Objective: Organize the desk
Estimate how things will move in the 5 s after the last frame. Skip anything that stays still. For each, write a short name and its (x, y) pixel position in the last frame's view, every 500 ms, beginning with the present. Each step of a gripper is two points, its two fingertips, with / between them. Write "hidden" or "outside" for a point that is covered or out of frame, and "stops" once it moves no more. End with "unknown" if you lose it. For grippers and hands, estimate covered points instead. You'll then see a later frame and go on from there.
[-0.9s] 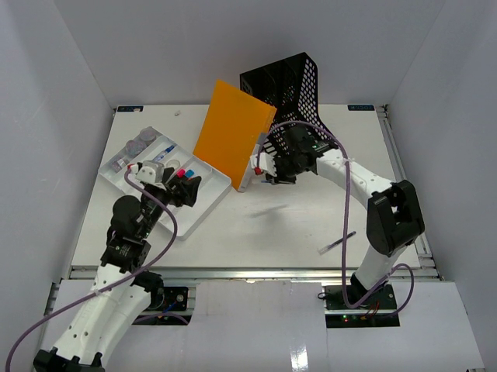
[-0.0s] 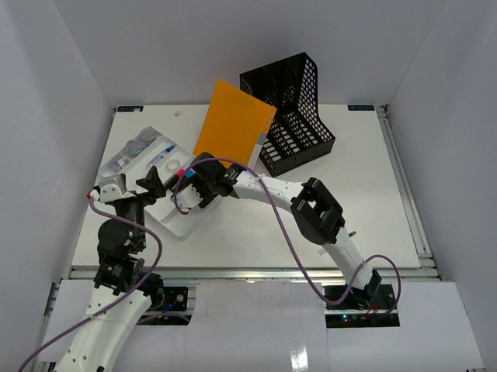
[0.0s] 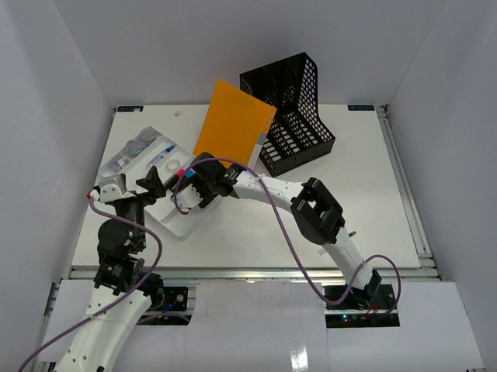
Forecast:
dark pen with clear cap: (337, 243) (337, 243) hidden (337, 243) (328, 232) hidden hidden (207, 198) hidden hidden hidden
robot's left gripper: (124, 172)/(153, 165) (123, 176)/(153, 171) (178, 177)/(203, 190) (183, 180)/(206, 194) (181, 179)/(205, 192) (152, 176)/(181, 180) (134, 177)/(164, 176) (136, 177)/(166, 176) (193, 177)/(215, 184) (241, 163)/(263, 170) (215, 172)/(239, 182)
robot's right gripper: (208, 187)/(200, 176) (238, 196)/(228, 179) (331, 247)/(321, 226) (338, 248)/(333, 239) (330, 238)/(330, 237) (243, 194)/(242, 193) (202, 196)/(199, 192) (221, 198)/(212, 177) (301, 160)/(316, 140) (316, 176)/(329, 167) (281, 159)/(293, 151)

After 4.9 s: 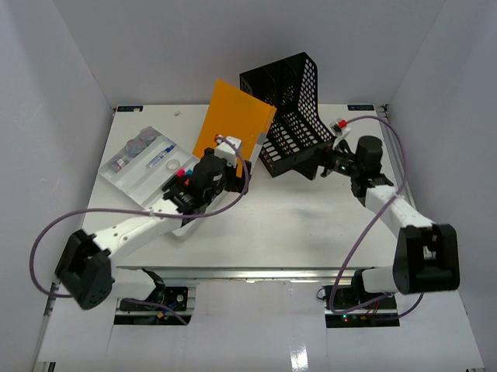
orange folder: (235, 134) (235, 134) (231, 133) (230, 124) (257, 93) (293, 70) (306, 76) (298, 88) (284, 98) (277, 103) (271, 109)
robot's left gripper: (225, 166)/(249, 175) (189, 186)/(215, 197) (184, 186)/(211, 197) stops
robot's right gripper: (292, 165)/(305, 158) (250, 145)/(262, 138) (245, 141)/(250, 139) (244, 139)/(246, 138) (269, 104)/(271, 102) (313, 97)/(315, 94) (322, 102)/(325, 100) (313, 109)/(316, 107) (295, 115)/(298, 113) (286, 110)/(288, 109) (282, 128)/(292, 120)

